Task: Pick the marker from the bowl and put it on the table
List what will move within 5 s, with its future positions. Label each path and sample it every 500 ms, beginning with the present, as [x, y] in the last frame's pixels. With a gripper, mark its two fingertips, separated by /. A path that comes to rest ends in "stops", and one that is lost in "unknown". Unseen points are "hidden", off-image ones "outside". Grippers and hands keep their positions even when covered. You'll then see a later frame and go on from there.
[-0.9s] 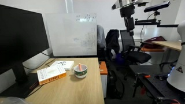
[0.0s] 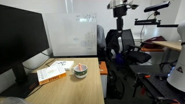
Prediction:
orange marker: [81, 70] [81, 70] [81, 70] [81, 70] [81, 70] [80, 71] [79, 71] [79, 70] [79, 70] [79, 69] [82, 63]
gripper: [121, 34]/[120, 37] [97, 45]/[89, 47] [89, 57]/[79, 60] [88, 64]/[81, 66] [87, 66]/[81, 69] [86, 66]/[81, 68] [84, 65]/[79, 68] [82, 68]/[78, 70] [81, 70]/[78, 72] [78, 70]/[77, 71] [80, 60]/[78, 60]

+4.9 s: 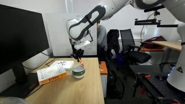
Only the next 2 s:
orange marker: [81, 62] [87, 69] [93, 77] [87, 86] [77, 91]
gripper: [80, 62]/[79, 62] [78, 61]/[77, 62] [92, 78]/[91, 80] [88, 83]/[87, 87] [85, 75]/[82, 82]

